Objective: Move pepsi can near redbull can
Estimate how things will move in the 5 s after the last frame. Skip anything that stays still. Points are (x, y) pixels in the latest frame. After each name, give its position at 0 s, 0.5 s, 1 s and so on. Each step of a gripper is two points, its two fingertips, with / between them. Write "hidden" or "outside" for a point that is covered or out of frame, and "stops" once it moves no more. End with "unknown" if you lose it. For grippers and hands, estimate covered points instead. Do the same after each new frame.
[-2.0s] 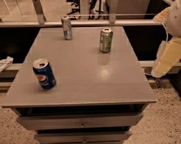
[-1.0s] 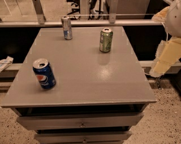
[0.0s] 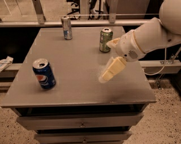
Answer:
blue pepsi can: (44, 74) (44, 74) (44, 74) (44, 74) (44, 74) (44, 74) (44, 74) (45, 73) (45, 71) (57, 62) (68, 53)
robot gripper with yellow fingers: (101, 80)/(107, 44) (99, 80)/(105, 44) (94, 79)/(100, 43) (78, 80)/(85, 45) (63, 82)/(69, 49) (52, 87)/(59, 53) (43, 89)/(50, 56) (37, 84)/(45, 58) (34, 77)/(42, 60) (47, 66)/(55, 51) (58, 58)/(66, 43)

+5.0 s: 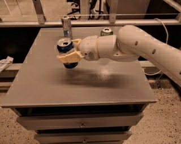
blue pepsi can: (68, 53) (66, 49) (65, 41) (67, 36) (69, 34) (70, 34) (71, 34) (71, 34) (70, 36) stops
robot gripper with yellow fingers: (58, 58)/(66, 43) (56, 53)/(64, 39) (56, 45)/(64, 32) (58, 39)/(66, 27) (60, 36)/(68, 26) (62, 35)/(70, 26) (63, 34)/(72, 27) (62, 35)/(72, 27) (60, 36)/(73, 26) (58, 40)/(80, 25) (60, 43)/(85, 25)

